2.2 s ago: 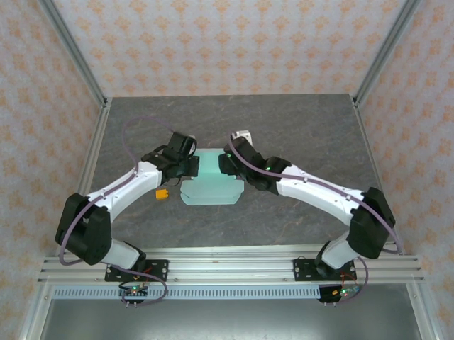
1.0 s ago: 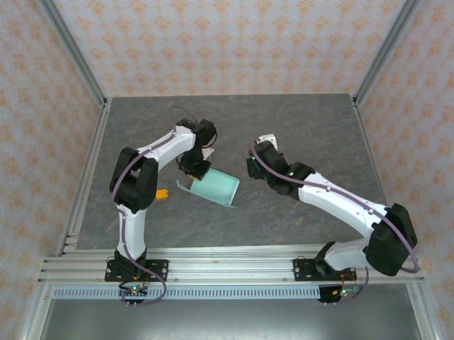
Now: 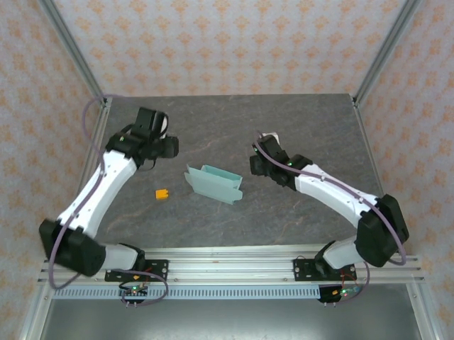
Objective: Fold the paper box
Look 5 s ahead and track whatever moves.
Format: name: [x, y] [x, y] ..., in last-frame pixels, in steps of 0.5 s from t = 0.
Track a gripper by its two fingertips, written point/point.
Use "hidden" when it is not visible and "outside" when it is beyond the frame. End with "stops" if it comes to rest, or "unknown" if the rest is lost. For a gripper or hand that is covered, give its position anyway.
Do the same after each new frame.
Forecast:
mint green paper box: [214, 183] [214, 183] [222, 177] [227, 168] [228, 166] [227, 165] [227, 163] [227, 158] [234, 155] [240, 157] [241, 155]
robot's left gripper: [161, 146]/[174, 146] [179, 196]/[189, 195] [192, 171]/[201, 169] [206, 143]/[214, 142] [181, 153]/[191, 150] [176, 167]/[186, 165] [176, 169]/[186, 166] [176, 170]/[186, 168] [177, 172]/[187, 169] stops
robot's right gripper: [257, 162]/[274, 160] [254, 160]/[271, 159] [260, 162]/[276, 160] [264, 173]/[279, 172] [253, 173]/[265, 171] [249, 166]/[256, 165] [247, 165]/[250, 164] [250, 163]/[251, 163] [255, 164]/[256, 163] [256, 171]/[262, 170] [251, 167]/[262, 168]

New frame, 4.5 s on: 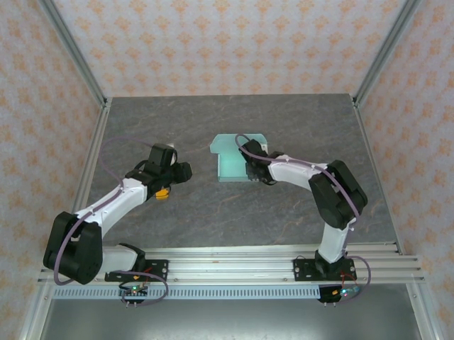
small orange block: [162, 194] [162, 194] [162, 194] hidden hidden hidden hidden hidden hidden [238, 171] [238, 171]
robot's left gripper: [178, 172]/[188, 170] [178, 174]/[188, 171] [177, 173]/[187, 172] [155, 187]/[171, 183] [155, 197]/[171, 194] [159, 196]/[170, 194] [204, 169]/[216, 170] [232, 167]/[243, 169] [232, 165]/[245, 168] [201, 144]/[217, 146] [199, 142]/[212, 148]
robot's right gripper: [256, 171]/[262, 170] [251, 168]/[262, 168] [251, 166]/[264, 166] [241, 169]/[253, 166] [239, 170]/[251, 166] [239, 170]/[251, 167] [262, 159]/[275, 158] [275, 164]/[289, 164] [275, 165]/[290, 165] [268, 145]/[282, 144] [266, 140]/[276, 137]

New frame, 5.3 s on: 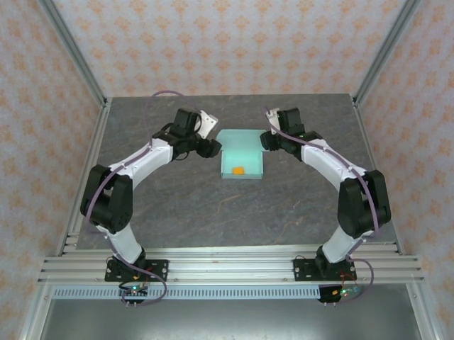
mint green paper box: [243, 154] [243, 154] [243, 153] [243, 150] [243, 150] [243, 152] [242, 152] [240, 156] [238, 162] [237, 165] [236, 168]
robot's left gripper: [206, 138]/[218, 146] [216, 136]/[225, 144] [219, 139]/[223, 142] [221, 140]/[222, 140] [224, 140]/[224, 140] [222, 141]/[222, 141] [221, 143]/[221, 143] [220, 147]/[220, 147] [216, 154]/[216, 154] [214, 157]/[214, 157] [214, 160]/[214, 160]
robot's right gripper: [265, 138]/[274, 135] [264, 141]/[273, 137] [265, 141]/[269, 139] [265, 140]/[266, 140] [266, 142]/[266, 142] [264, 142]/[264, 142] [262, 142]/[262, 142] [260, 145]/[260, 145] [258, 152]/[258, 152] [256, 155]/[256, 155] [257, 159]/[257, 159]

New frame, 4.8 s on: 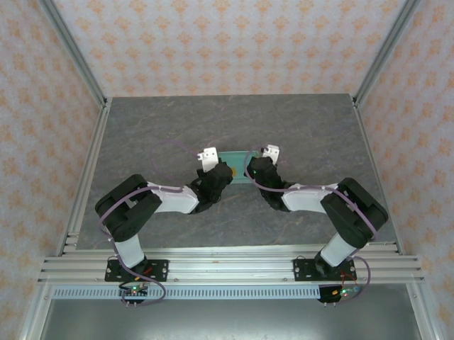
mint green paper box: [237, 167] [236, 169] [236, 171] [236, 171] [235, 171] [233, 169] [230, 166] [228, 164] [228, 164] [226, 165] [223, 166]
small orange block: [231, 172] [230, 172] [230, 173] [230, 173] [228, 173] [226, 171] [224, 167] [222, 164] [222, 163] [222, 163] hidden
robot's left gripper: [214, 159]/[214, 159] [214, 162]/[214, 161] [213, 163]/[213, 163] [213, 163]/[213, 163] [212, 163]/[212, 163] [208, 163]/[208, 163] [204, 164]/[205, 164] [204, 164]/[205, 164] [205, 164]/[205, 164] [206, 165]/[206, 165] [203, 173]/[207, 172]
robot's right gripper: [256, 158]/[256, 158] [256, 160]/[256, 160] [256, 162]/[257, 162] [256, 163]/[259, 164] [254, 164]/[262, 166] [252, 167]/[263, 169] [256, 175]/[269, 176] [251, 143]/[267, 145] [235, 142]/[251, 143] [237, 149]/[252, 150] [239, 154]/[253, 155]

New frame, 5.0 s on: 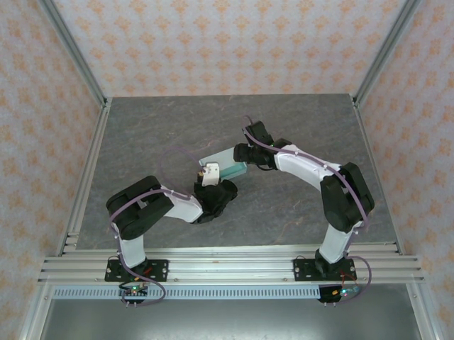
robot's left gripper: [203, 173]/[208, 172] [196, 173]/[208, 172] [191, 178]/[206, 178] [182, 160]/[199, 158] [191, 166]/[208, 166] [193, 172]/[209, 172] [194, 160]/[211, 160] [193, 152]/[210, 154] [203, 148]/[219, 150] [210, 157]/[225, 158] [210, 161]/[224, 161]
robot's right gripper: [239, 154]/[253, 155] [239, 154]/[253, 155] [238, 155]/[252, 155] [239, 155]/[253, 156] [241, 161]/[255, 161] [242, 163]/[255, 163] [242, 159]/[256, 158] [250, 176]/[264, 173] [233, 182]/[245, 184] [236, 172]/[246, 177] [242, 166]/[250, 171]

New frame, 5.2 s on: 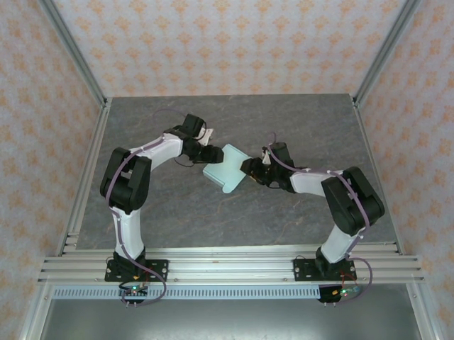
mint green paper box: [228, 168] [229, 167] [231, 166] [234, 165] [238, 164] [239, 164] [239, 164] [239, 164] [240, 163] [240, 161] [236, 162]
robot's left gripper: [209, 160]/[221, 160] [211, 162]/[220, 161] [213, 161]/[222, 160] [217, 163]/[226, 162] [220, 165]/[230, 164] [198, 161]/[213, 161] [215, 168]/[232, 177] [222, 168]/[237, 179] [228, 170]/[235, 176] [224, 165]/[231, 171] [219, 166]/[224, 174]
robot's right gripper: [241, 168]/[248, 173] [241, 172]/[243, 173] [243, 166]/[243, 166] [244, 162]/[244, 162] [241, 157]/[241, 157] [241, 156]/[242, 156] [241, 155]/[241, 156] [241, 155]/[242, 156] [242, 155]/[243, 156] [255, 143]/[264, 145] [263, 146]/[273, 142]

